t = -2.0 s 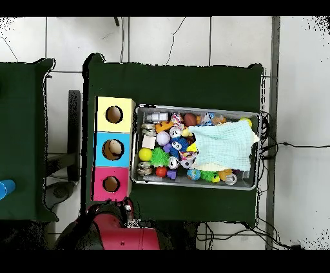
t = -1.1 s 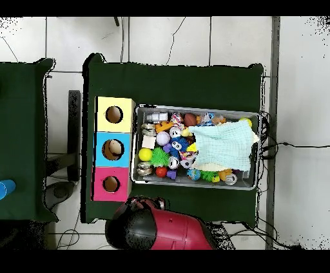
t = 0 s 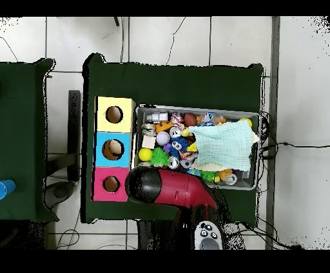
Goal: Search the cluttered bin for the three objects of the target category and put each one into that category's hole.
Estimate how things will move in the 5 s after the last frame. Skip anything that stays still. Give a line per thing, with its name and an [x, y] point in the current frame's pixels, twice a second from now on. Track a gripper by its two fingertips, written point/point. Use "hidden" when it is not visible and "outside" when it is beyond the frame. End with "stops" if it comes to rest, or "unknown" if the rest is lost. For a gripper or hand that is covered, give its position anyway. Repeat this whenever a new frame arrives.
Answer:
gripper: [150, 177]/[161, 177] [148, 163]/[158, 162] [149, 152]/[159, 151] [153, 147]/[163, 147] [157, 143]/[167, 142] [158, 135]/[168, 135] [161, 133]/[171, 133] [167, 127]/[177, 127] [169, 125]/[179, 125] [172, 123]/[182, 123] [179, 118]/[189, 118]

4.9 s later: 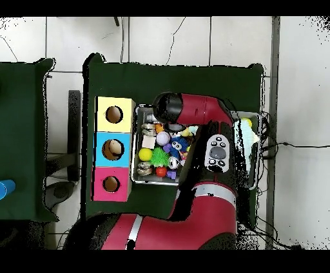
gripper: [178, 119]/[188, 118] [180, 119]/[190, 118] [182, 120]/[191, 119] [179, 122]/[189, 122] [165, 127]/[175, 127] [163, 128]/[172, 128] [162, 128]/[172, 128] [166, 121]/[176, 122] [167, 120]/[177, 120] [168, 120]/[176, 120] [171, 120]/[173, 120]

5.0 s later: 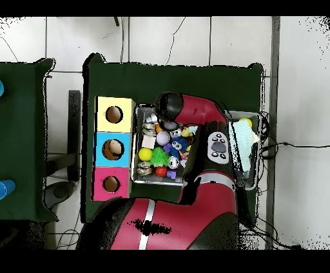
gripper: [171, 120]/[173, 120] [171, 120]/[173, 120] [169, 118]/[171, 118] [166, 112]/[168, 112] [150, 108]/[152, 108] [131, 108]/[134, 108] [121, 109]/[124, 109] [122, 106]/[124, 106] [123, 105]/[125, 105] [123, 107]/[125, 107] [112, 109]/[114, 109]

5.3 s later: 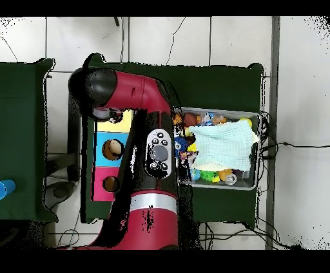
gripper: [108, 111]/[110, 111] [110, 111]/[112, 111] [115, 111]/[117, 111] [116, 113]/[118, 113] [115, 116]/[117, 116] [112, 117]/[114, 117] [112, 118]/[114, 119] [114, 119]/[116, 119] [114, 119]/[116, 119] [110, 118]/[120, 118] [109, 117]/[119, 118]

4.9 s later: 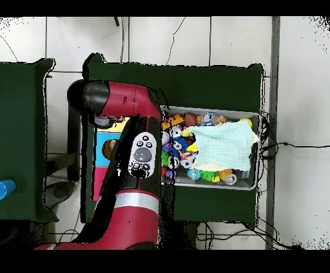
gripper: [109, 117]/[120, 118] [111, 113]/[122, 113] [126, 108]/[138, 108] [144, 109]/[156, 110] [159, 113]/[170, 115] [171, 117]/[182, 118] [183, 119]/[194, 121] [191, 121]/[202, 123] [193, 120]/[204, 122] [195, 115]/[205, 117] [196, 118]/[206, 120]

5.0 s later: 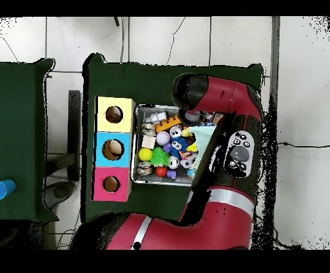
gripper: [196, 118]/[206, 120] [201, 119]/[212, 120] [204, 119]/[214, 120] [204, 119]/[215, 121] [209, 123]/[220, 126] [204, 138]/[214, 140] [202, 141]/[211, 143] [201, 140]/[211, 142] [199, 139]/[209, 140] [201, 137]/[206, 138] [202, 138]/[202, 138]

